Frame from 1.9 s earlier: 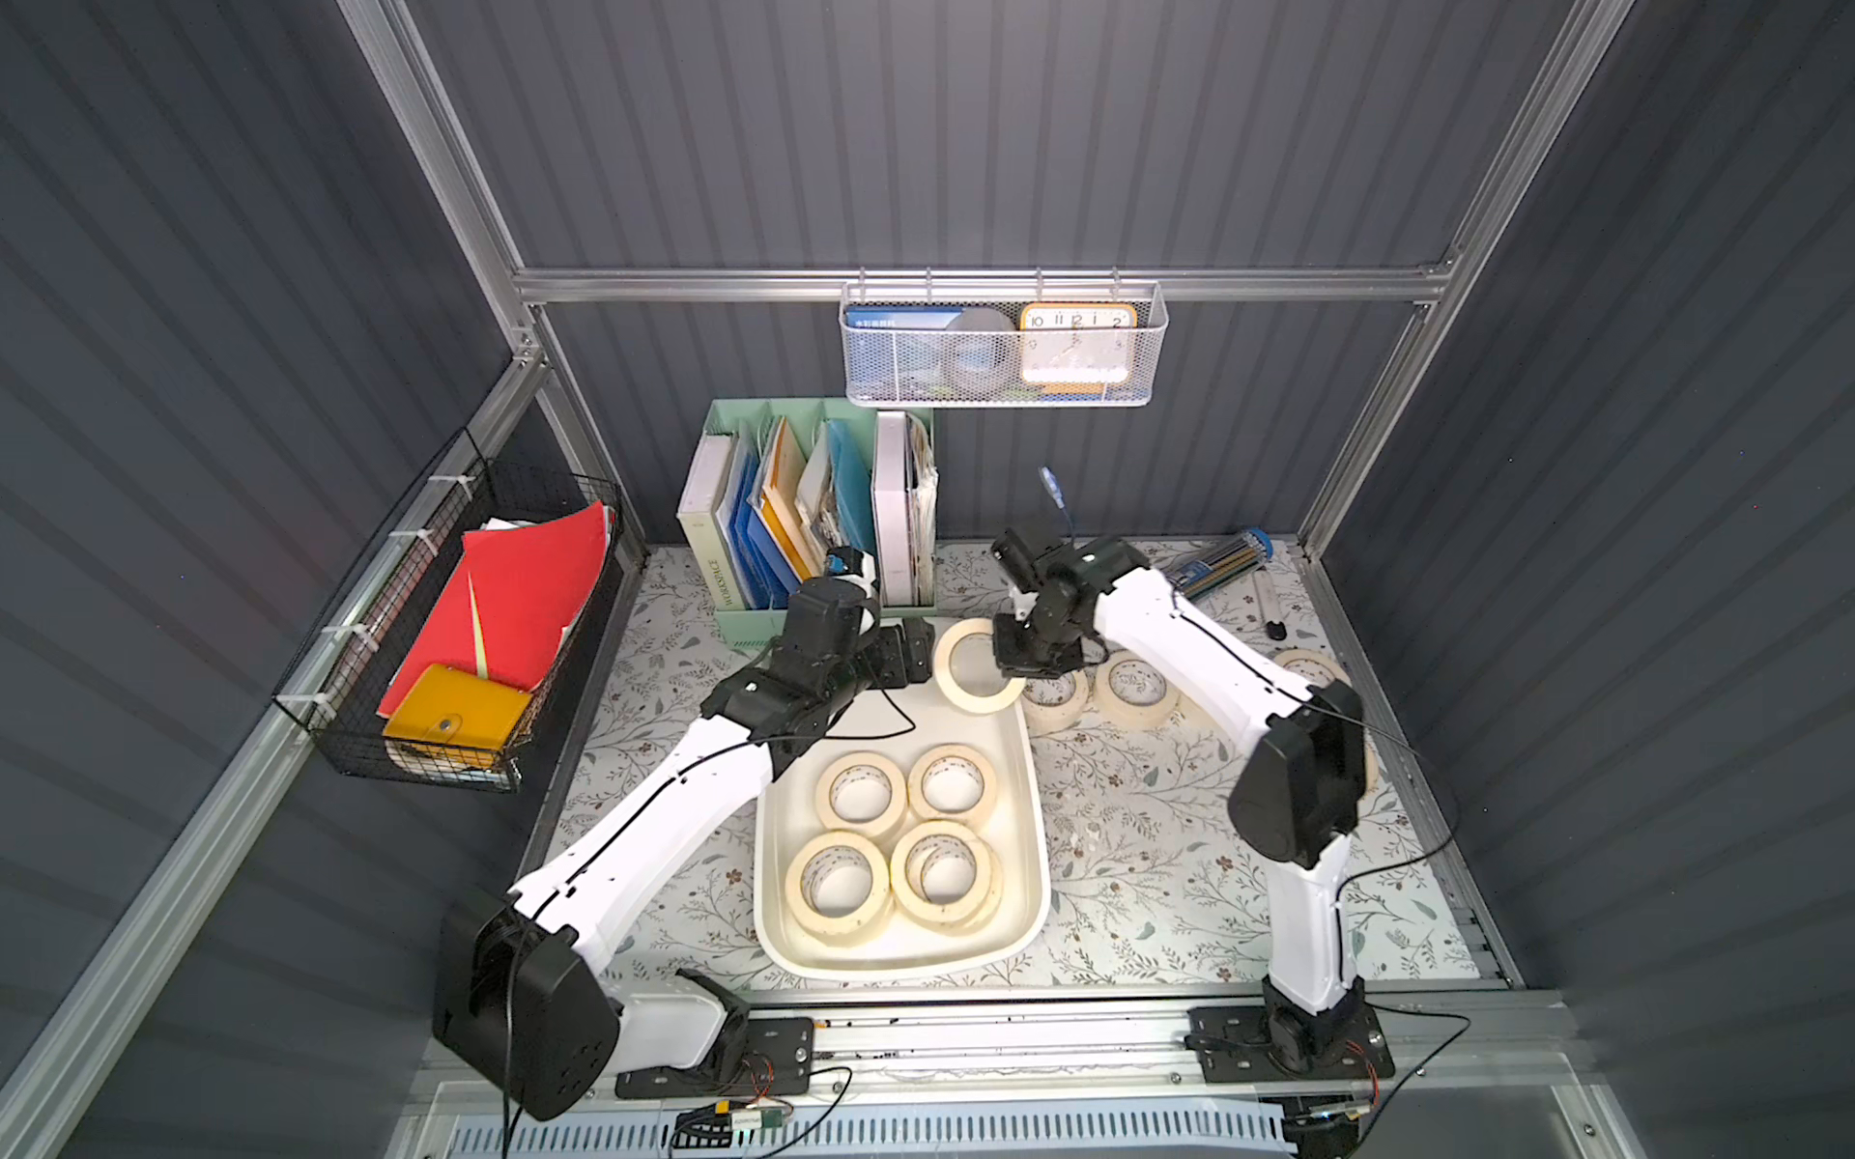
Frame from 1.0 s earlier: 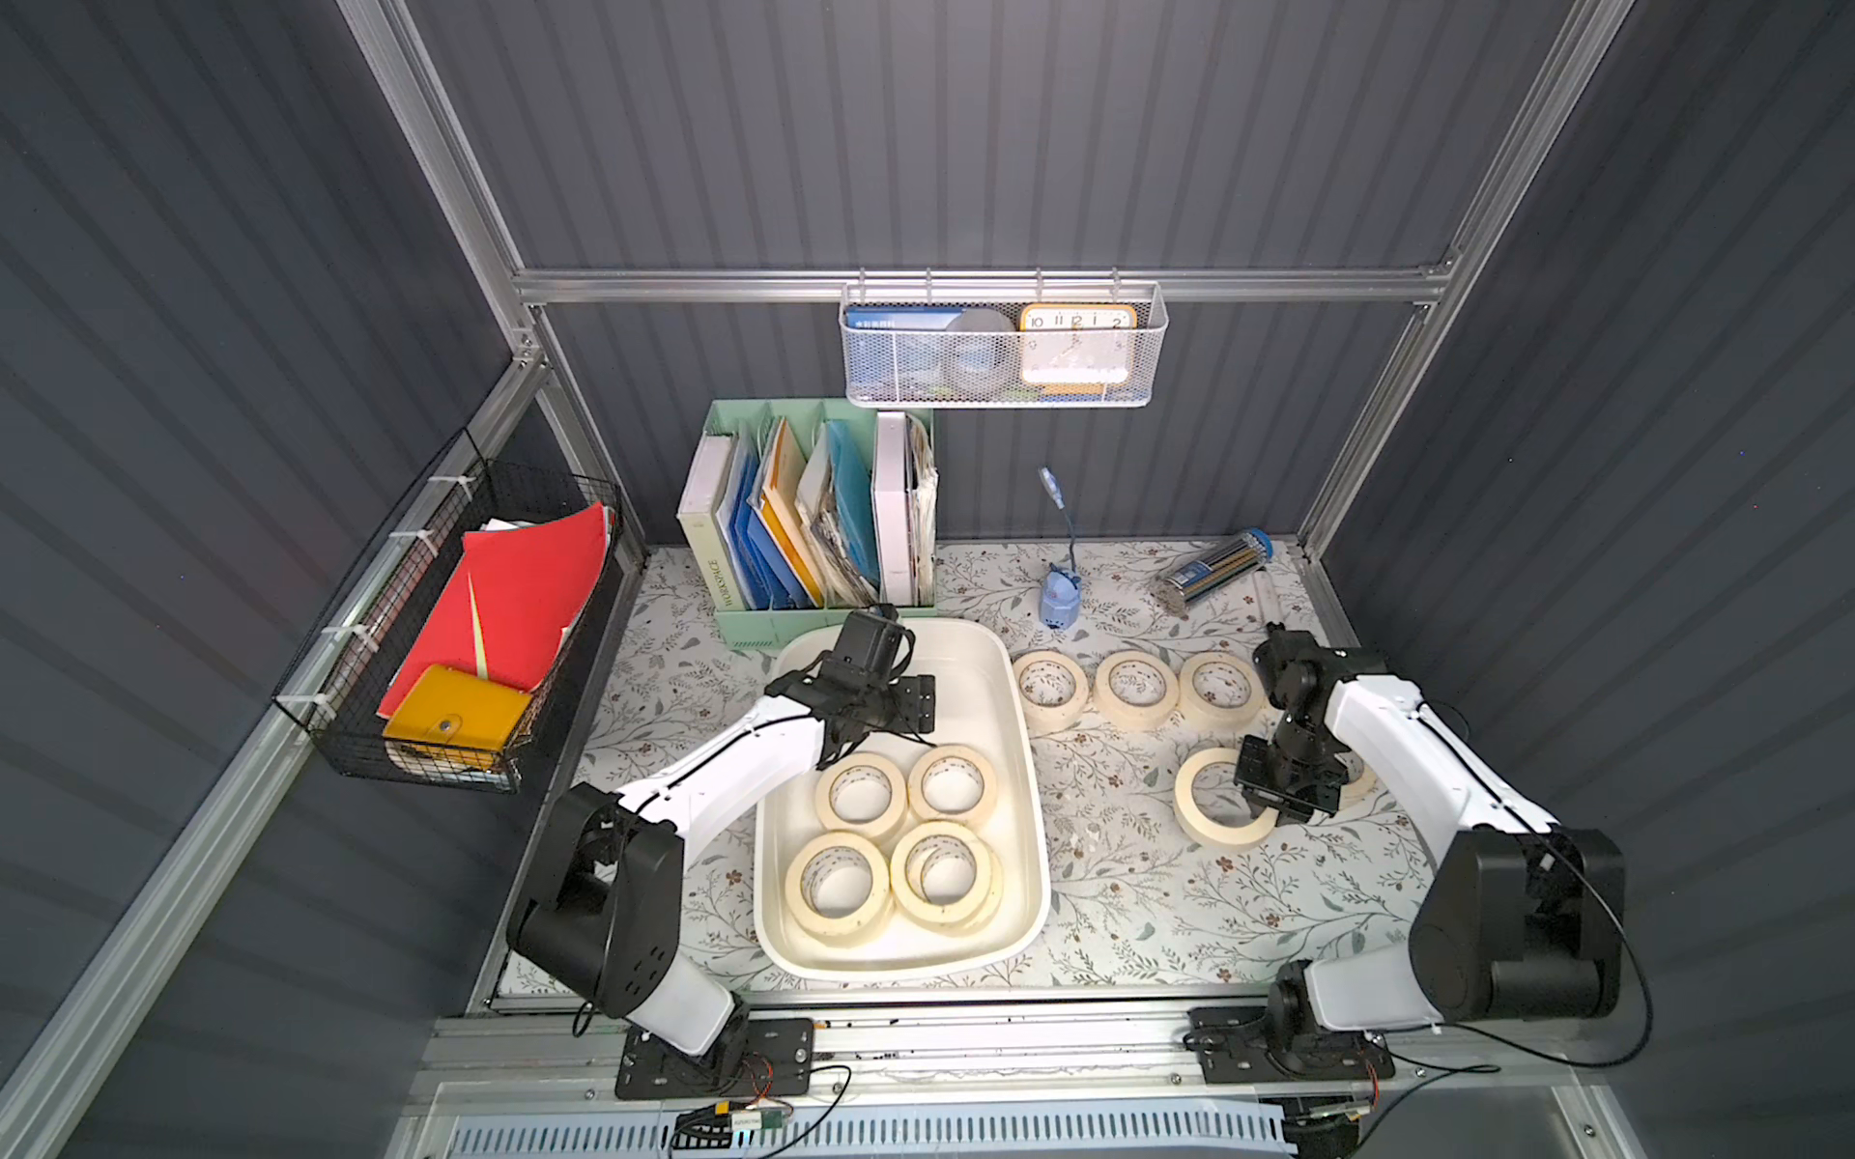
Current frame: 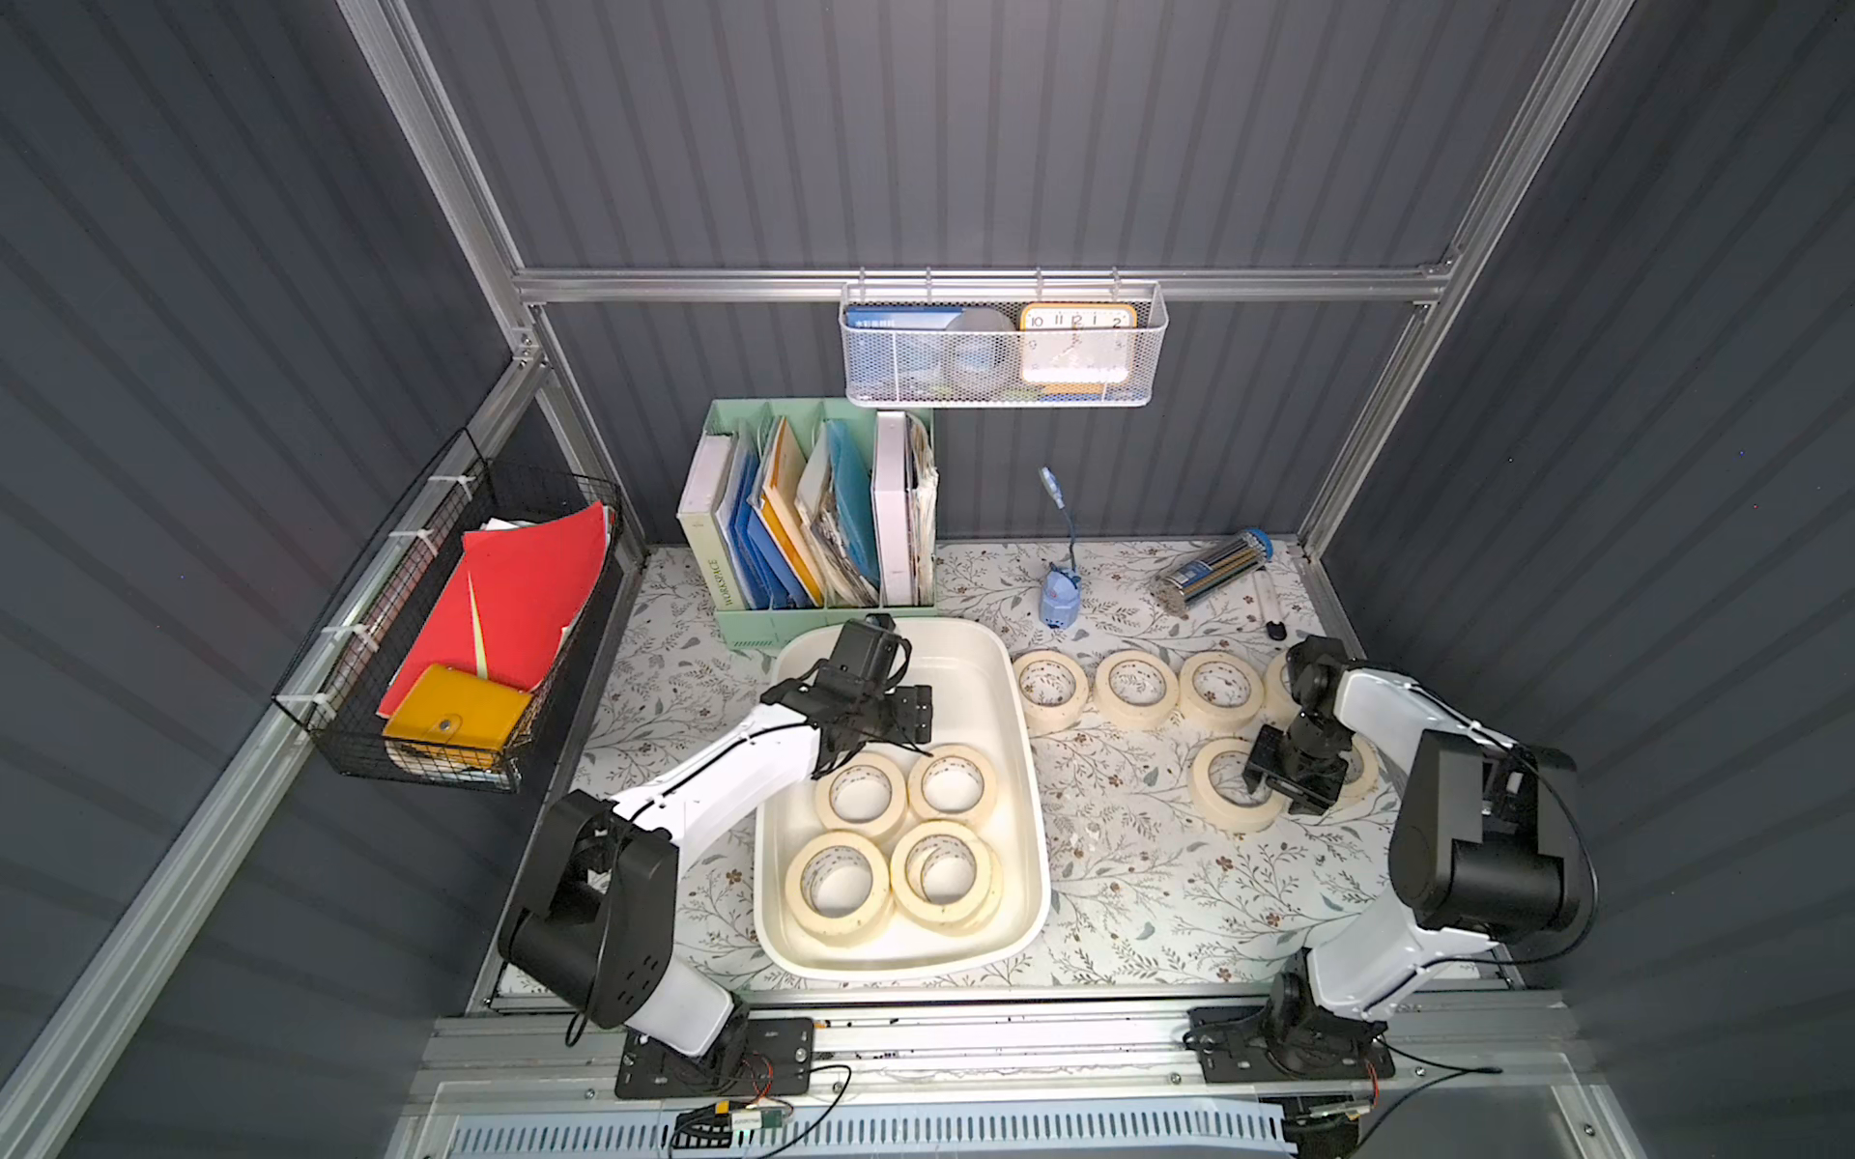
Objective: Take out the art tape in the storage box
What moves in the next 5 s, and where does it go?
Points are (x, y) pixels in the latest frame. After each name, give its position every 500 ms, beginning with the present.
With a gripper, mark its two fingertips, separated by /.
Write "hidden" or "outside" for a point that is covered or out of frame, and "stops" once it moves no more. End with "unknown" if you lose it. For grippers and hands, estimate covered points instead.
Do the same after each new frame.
cream tape roll: (954, 785) (954, 785) (954, 785) (955, 782) (955, 752) (950, 735) (955, 729) (1008, 741) (1088, 769) (1137, 783) (1141, 777)
robot's left gripper: (873, 703)/(926, 705) (885, 725)/(937, 729) (902, 753)/(948, 768) (921, 761)/(935, 766) (917, 722)/(931, 727) (910, 711)/(925, 715) (886, 709)/(932, 722) (839, 705)/(914, 713) (794, 758)/(866, 746) (796, 769)/(867, 753) (768, 781)/(843, 764)
robot's right gripper: (1252, 791)/(1290, 809) (1198, 740)/(1246, 754) (1172, 751)/(1219, 763) (1139, 759)/(1187, 767) (1014, 703)/(1059, 702) (955, 726)/(994, 723) (972, 731)/(983, 729) (1041, 681)/(1054, 681) (1152, 753)/(1167, 754) (1159, 787)/(1173, 790) (1168, 778)/(1181, 781)

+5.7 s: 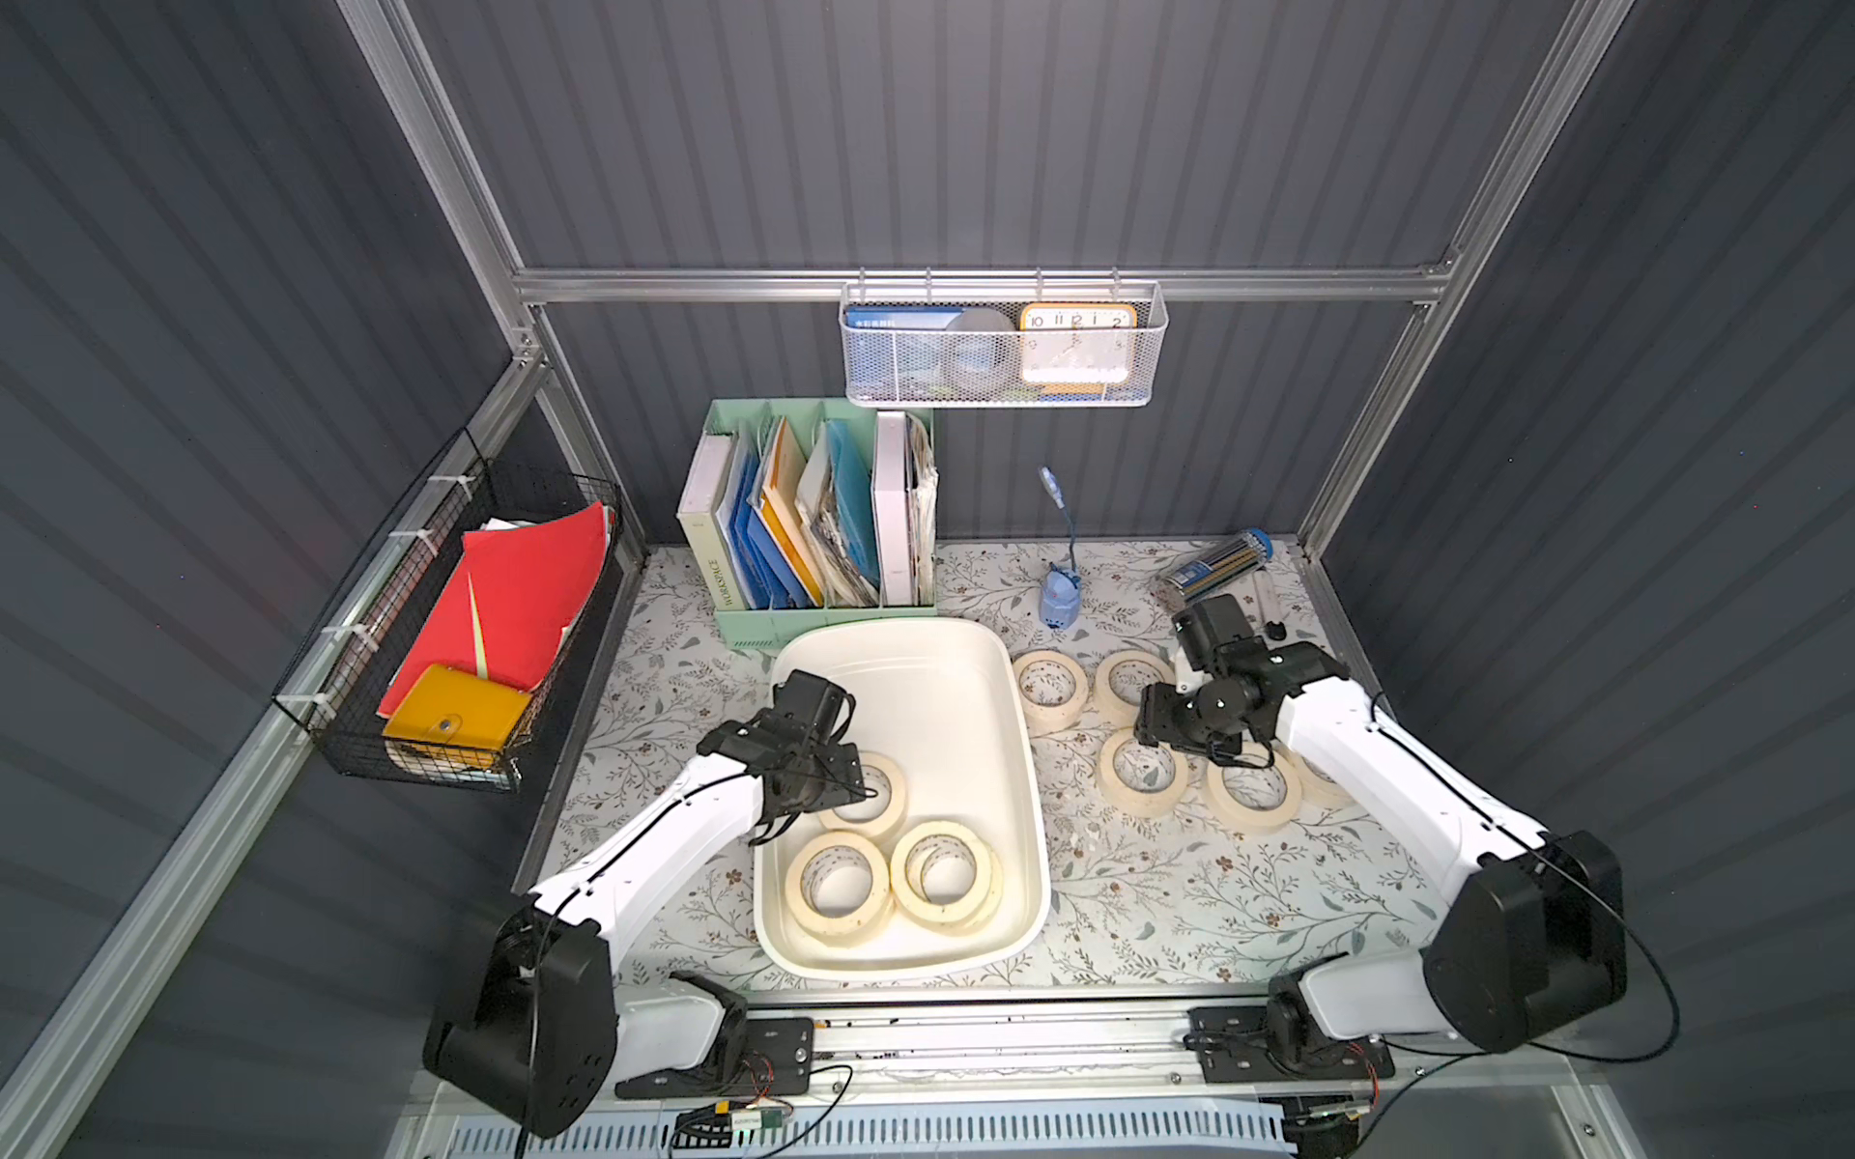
cream tape roll: (861, 794) (860, 781) (858, 767) (867, 753) (883, 737) (898, 722) (923, 705) (1011, 719) (1049, 757) (1044, 774) (1050, 774)
cream tape roll: (942, 869) (942, 869) (942, 869) (933, 868) (919, 865) (904, 862) stops
cream tape roll: (838, 884) (838, 884) (838, 884) (830, 887) (816, 893) (803, 899) stops
cream tape roll: (841, 892) (841, 892) (841, 892) (833, 895) (820, 900) (808, 905) stops
white storage box: (901, 800) (901, 800) (901, 800) (889, 801) (869, 804) (849, 807) stops
robot's left gripper: (784, 789)/(847, 773) (801, 803)/(837, 790) (814, 792)/(829, 787) (812, 739)/(828, 735) (811, 733)/(827, 729) (852, 714)/(868, 712) (856, 703)/(899, 699) (827, 688)/(895, 688) (831, 750)/(891, 751) (827, 771)/(885, 774) (836, 787)/(894, 796)
robot's right gripper: (1136, 732)/(1180, 739) (1090, 750)/(1133, 753) (1062, 764)/(1101, 764) (1004, 767)/(1037, 762) (982, 730)/(1019, 724) (921, 719)/(960, 712) (944, 713)/(952, 712) (1075, 678)/(1088, 677) (1079, 771)/(1092, 769) (1080, 779)/(1092, 777) (1070, 761)/(1105, 756)

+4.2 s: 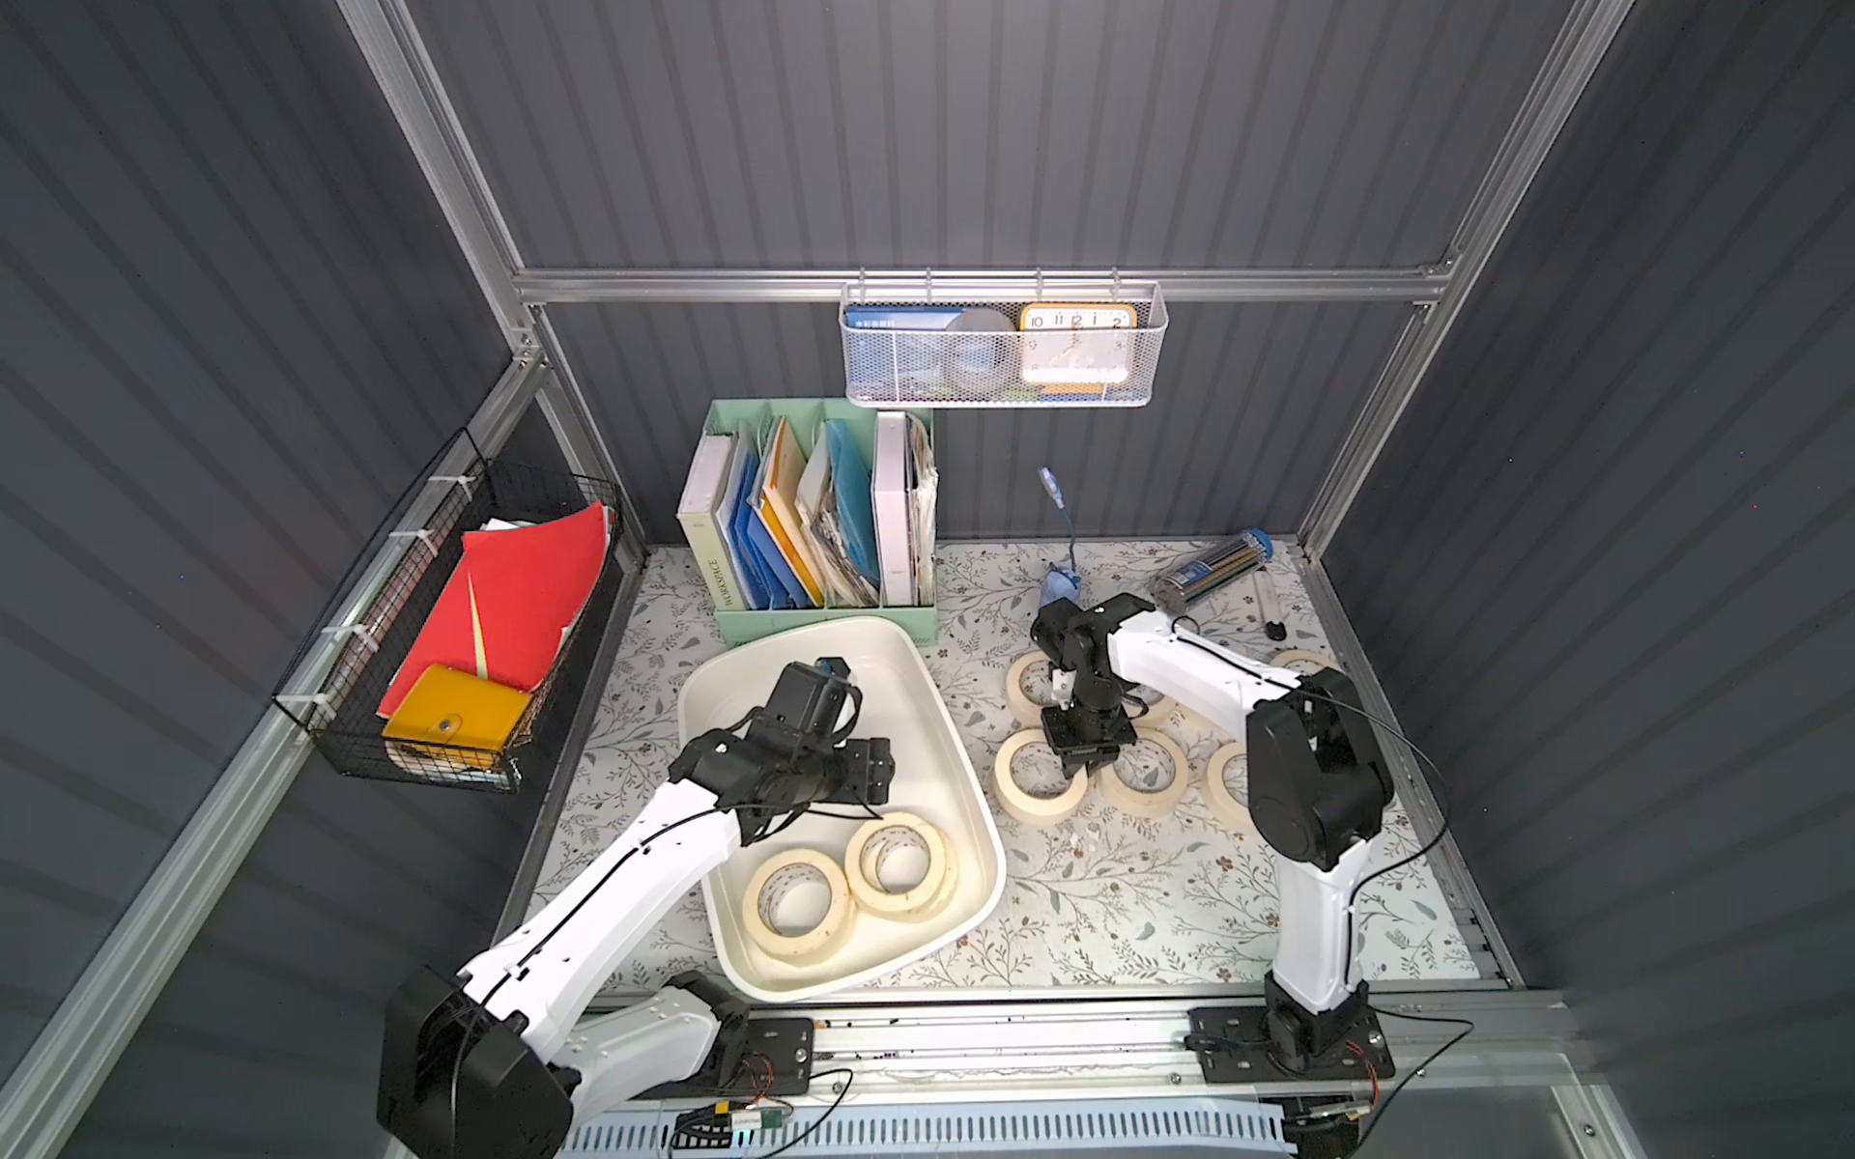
cream tape roll: (899, 861) (899, 861) (899, 861) (902, 854) (907, 844) (918, 815) (936, 759) (954, 748) (1084, 769) (1198, 797) (1286, 832)
robot's left gripper: (831, 760)/(890, 761) (829, 782)/(887, 787) (846, 791)/(903, 800) (845, 828)/(898, 835) (866, 830)/(883, 832) (881, 766)/(896, 769) (895, 742)/(910, 745) (904, 725)/(925, 729) (878, 698)/(950, 714) (888, 686)/(958, 703) (898, 681)/(967, 698)
robot's right gripper: (1068, 774)/(1081, 772) (1085, 777)/(1097, 776) (1064, 727)/(1100, 724) (1064, 723)/(1100, 719) (1067, 740)/(1103, 737) (1025, 761)/(1062, 753) (980, 752)/(1018, 744) (974, 750)/(982, 748) (1056, 745)/(1071, 744) (1272, 845)/(1288, 854) (1347, 884)/(1357, 899)

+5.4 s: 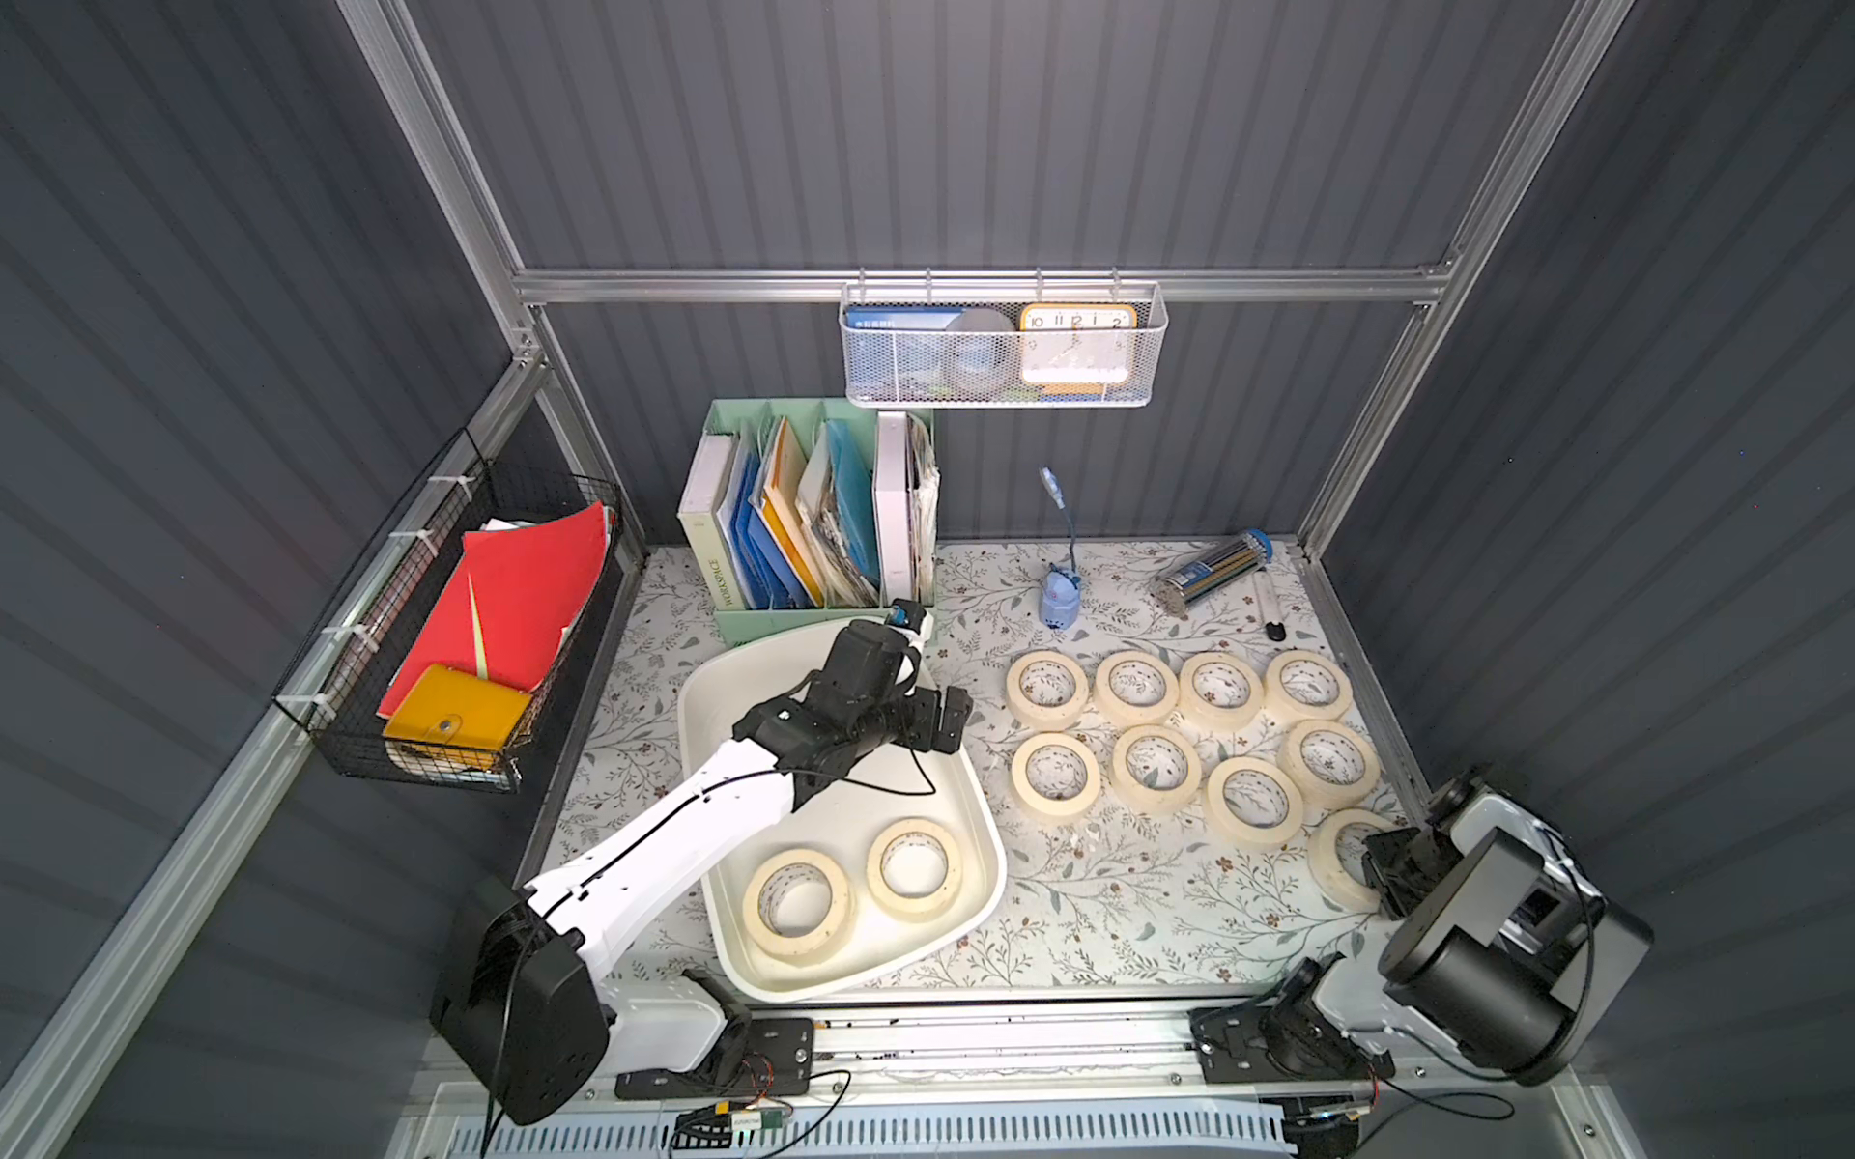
cream tape roll: (916, 866) (916, 866) (916, 866) (916, 866) (918, 864) (930, 841) (941, 770) (945, 759) (953, 752) (1031, 744) (1195, 854)
robot's left gripper: (898, 682)/(967, 698) (897, 685)/(966, 702) (883, 728)/(949, 744) (868, 815)/(927, 824) (881, 842)/(919, 847) (889, 838)/(905, 841) (899, 757)/(915, 760) (906, 744)/(922, 748) (886, 716)/(941, 727) (854, 692)/(917, 702) (871, 697)/(931, 707)
robot's right gripper: (1374, 894)/(1383, 910) (1378, 857)/(1402, 897) (1284, 761)/(1324, 795) (1160, 747)/(1207, 761) (1096, 757)/(1142, 759) (1062, 750)/(1108, 748) (994, 768)/(1038, 761) (954, 763)/(994, 759) (965, 755)/(991, 753) (1055, 735)/(1083, 736) (1225, 873)/(1256, 886)

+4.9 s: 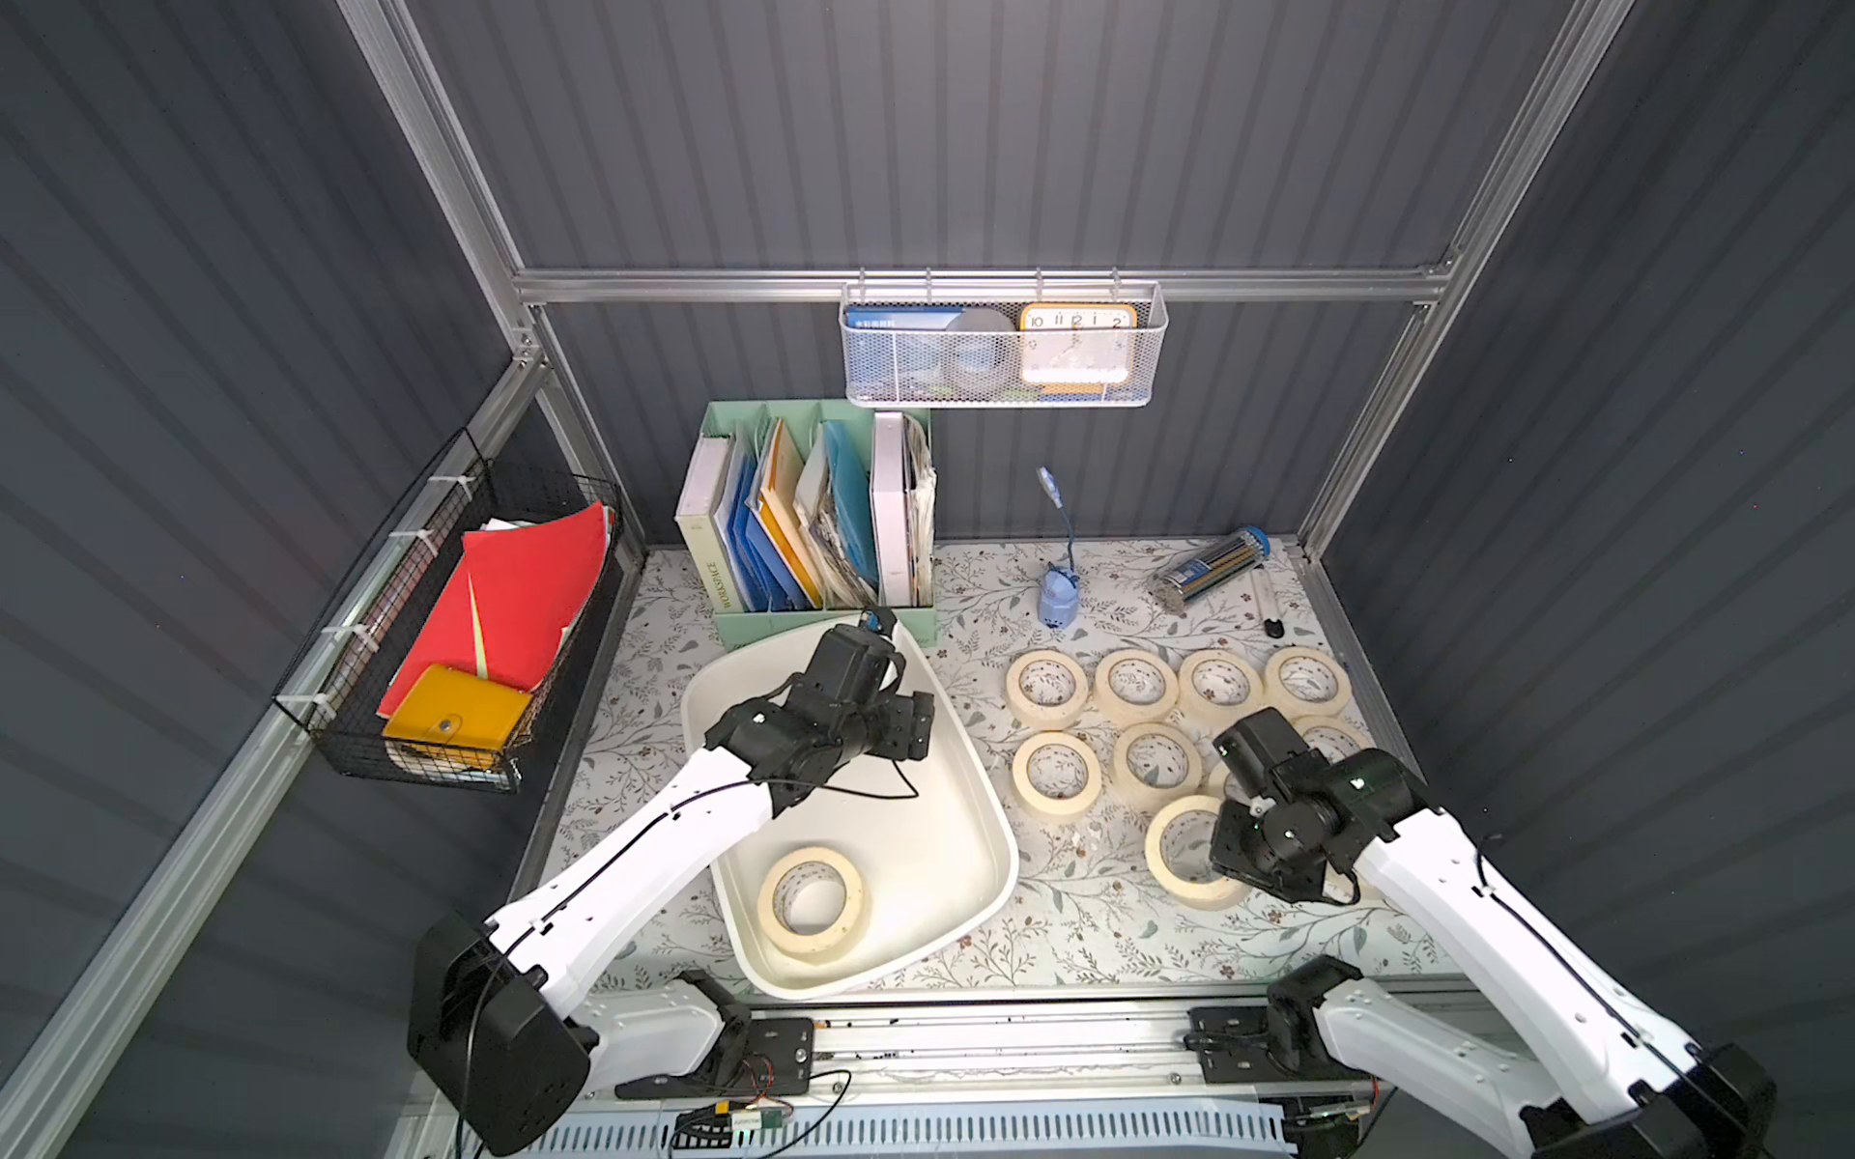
cream tape roll: (1197, 849) (1177, 861) (1162, 854) (1169, 872) stops
cream tape roll: (812, 898) (812, 898) (812, 898) (812, 898) (812, 898) (812, 898) (812, 898) (812, 898) (842, 895) (958, 850) (1073, 806)
robot's left gripper: (869, 696)/(930, 706) (875, 705)/(934, 715) (874, 706)/(934, 715) (874, 706)/(934, 715) (854, 717)/(918, 722) (770, 776)/(844, 747) (696, 788)/(763, 736) (693, 793)/(759, 740) (697, 790)/(763, 738) (700, 778)/(769, 732) (725, 761)/(795, 726)
robot's right gripper: (1219, 862)/(1250, 873) (1188, 877)/(1216, 892) (1184, 867)/(1210, 882) (1182, 866)/(1227, 890) (1122, 775)/(1169, 785) (978, 787)/(1021, 776) (854, 869)/(895, 844) (833, 884)/(873, 858) (842, 879)/(853, 871) (938, 759)/(952, 754) (1111, 793)/(1126, 791)

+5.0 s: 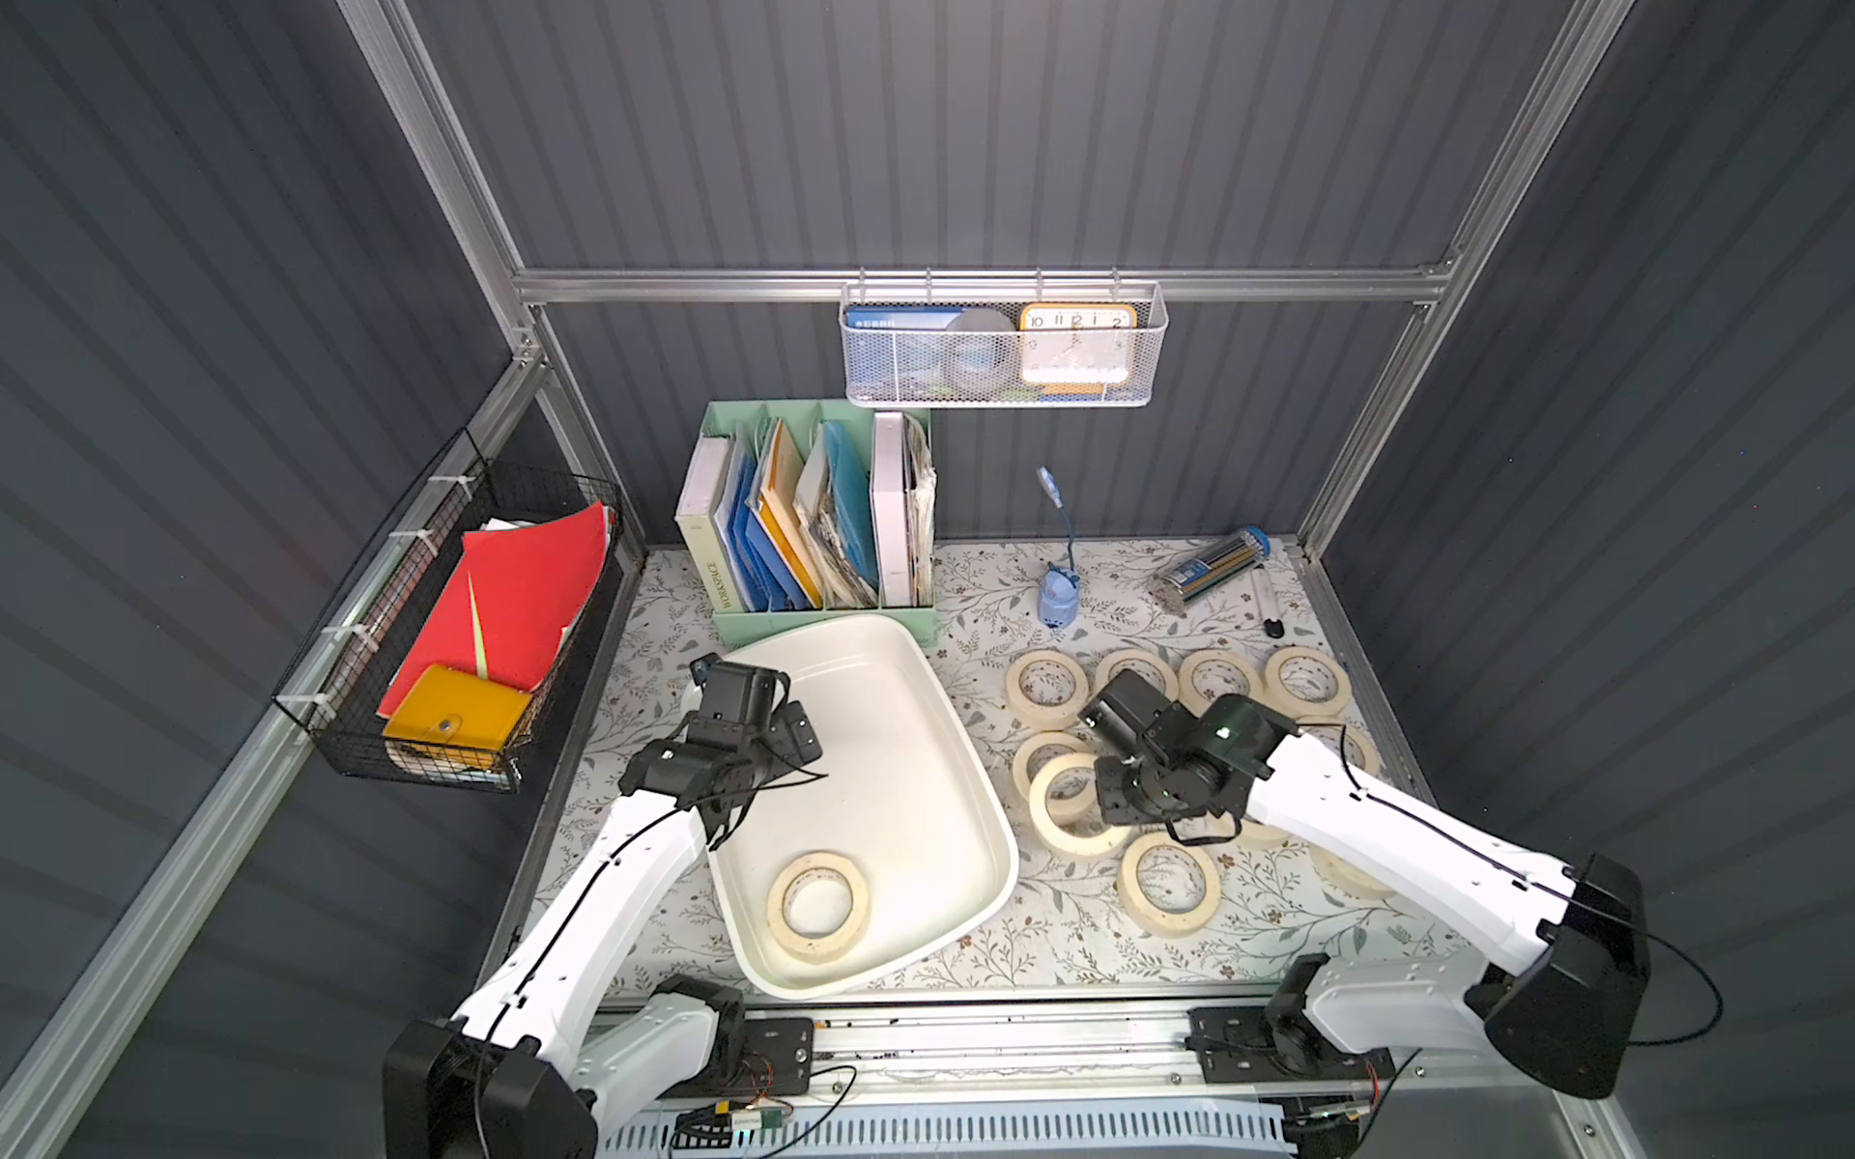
cream tape roll: (1081, 803) (1074, 843) (1061, 859) stops
cream tape roll: (817, 904) (817, 904) (817, 904) (817, 904) (817, 904) (817, 904) (817, 904) (819, 904) (829, 901) hidden (936, 704)
robot's left gripper: (726, 760)/(797, 725) (731, 757)/(802, 725) (731, 757)/(802, 725) (731, 756)/(802, 724) (729, 755)/(801, 723) (757, 781)/(832, 756) (825, 879)/(896, 851) (843, 889)/(907, 864) (866, 873)/(893, 863) (931, 748)/(946, 743) (954, 688)/(963, 684)
robot's right gripper: (1115, 798)/(1130, 797) (1100, 844)/(1113, 842) (1087, 859)/(1100, 857) (1093, 856)/(1136, 851) (972, 803)/(1014, 787) (917, 819)/(958, 801) (981, 771)/(1022, 762) (1046, 747)/(1089, 743) (1053, 749)/(1096, 745) (1039, 721)/(1075, 725) (989, 697)/(1005, 715)

